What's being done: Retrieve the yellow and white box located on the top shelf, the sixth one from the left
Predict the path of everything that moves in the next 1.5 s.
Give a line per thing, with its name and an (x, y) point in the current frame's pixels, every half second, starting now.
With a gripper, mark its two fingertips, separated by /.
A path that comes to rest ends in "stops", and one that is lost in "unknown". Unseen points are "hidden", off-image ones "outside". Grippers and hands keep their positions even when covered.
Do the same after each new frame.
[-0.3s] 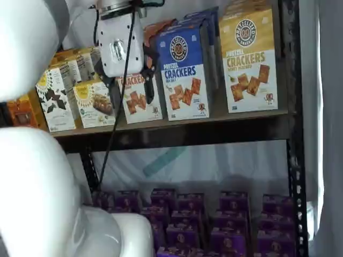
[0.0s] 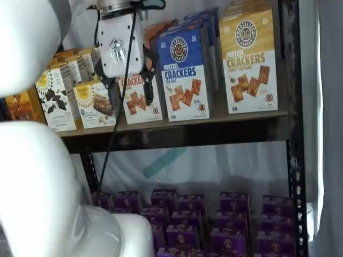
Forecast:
gripper: (117, 105)/(148, 102) (135, 97)/(166, 90) (165, 75)/(196, 65) (191, 52)/(223, 41)

